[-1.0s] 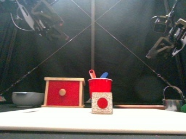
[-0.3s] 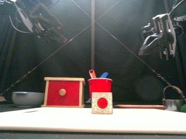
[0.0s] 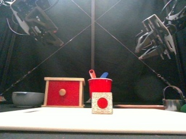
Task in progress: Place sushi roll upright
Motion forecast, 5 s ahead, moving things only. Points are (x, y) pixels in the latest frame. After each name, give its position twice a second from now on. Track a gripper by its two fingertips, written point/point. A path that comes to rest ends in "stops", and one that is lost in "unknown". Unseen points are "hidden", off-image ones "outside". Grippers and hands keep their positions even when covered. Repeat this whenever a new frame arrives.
green toy sushi roll: (101, 103) (101, 103) (101, 103) (101, 103) (101, 103) (101, 103) (99, 100) (98, 84) (101, 74) (105, 74) (108, 77)
left gripper: (56, 30)/(62, 44) (52, 40)/(58, 51) (50, 48)/(56, 58) (48, 53)/(54, 62) (46, 55)/(53, 64) (46, 55)/(52, 64) (46, 54)/(52, 64) (47, 51)/(52, 63) (48, 49)/(53, 61) (56, 43)/(58, 57) (59, 42)/(60, 56)
right gripper: (136, 52)/(139, 59) (125, 57)/(143, 70) (110, 72)/(129, 81) (94, 88)/(118, 93) (89, 97)/(113, 101) (91, 101)/(112, 103) (88, 95)/(106, 94) (87, 76)/(102, 73) (90, 64)/(99, 59) (102, 64)/(97, 58) (108, 66)/(103, 62)

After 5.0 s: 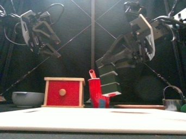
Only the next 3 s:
green toy sushi roll: (108, 77) (106, 85) (104, 92) stops
left gripper: (59, 42)/(60, 56) (59, 43)/(60, 57) (59, 44)/(59, 57) (58, 46)/(58, 59) (57, 47)/(57, 60) (57, 46)/(58, 59) (56, 44)/(59, 57)
right gripper: (108, 66)/(103, 62) (106, 75)/(99, 71) (105, 82)/(96, 79) (111, 81)/(98, 78) (117, 70)/(110, 63) (127, 62)/(125, 54) (130, 58)/(131, 50)

